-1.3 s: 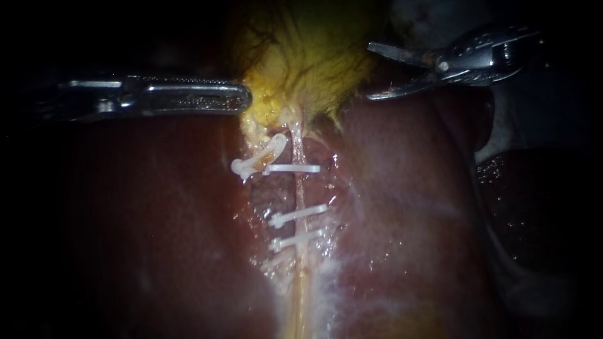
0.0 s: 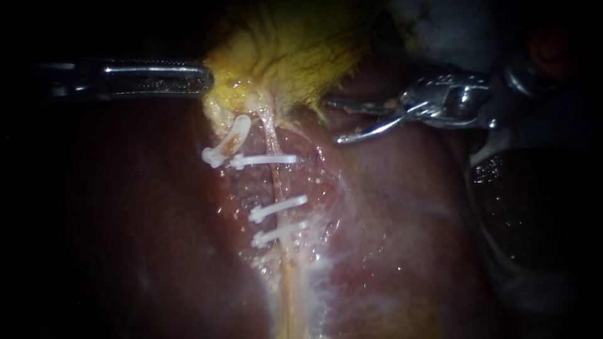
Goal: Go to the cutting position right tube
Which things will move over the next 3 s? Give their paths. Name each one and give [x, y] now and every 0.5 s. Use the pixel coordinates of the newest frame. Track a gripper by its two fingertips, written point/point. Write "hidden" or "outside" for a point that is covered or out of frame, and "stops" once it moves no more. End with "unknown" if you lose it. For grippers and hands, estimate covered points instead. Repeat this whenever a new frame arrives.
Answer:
right gripper: [325, 102]/[334, 141] [301, 167]/[314, 199] [282, 167]/[288, 187] [258, 175]/[270, 197] [233, 186]/[254, 213] [222, 192]/[253, 222] [212, 197]/[251, 232]

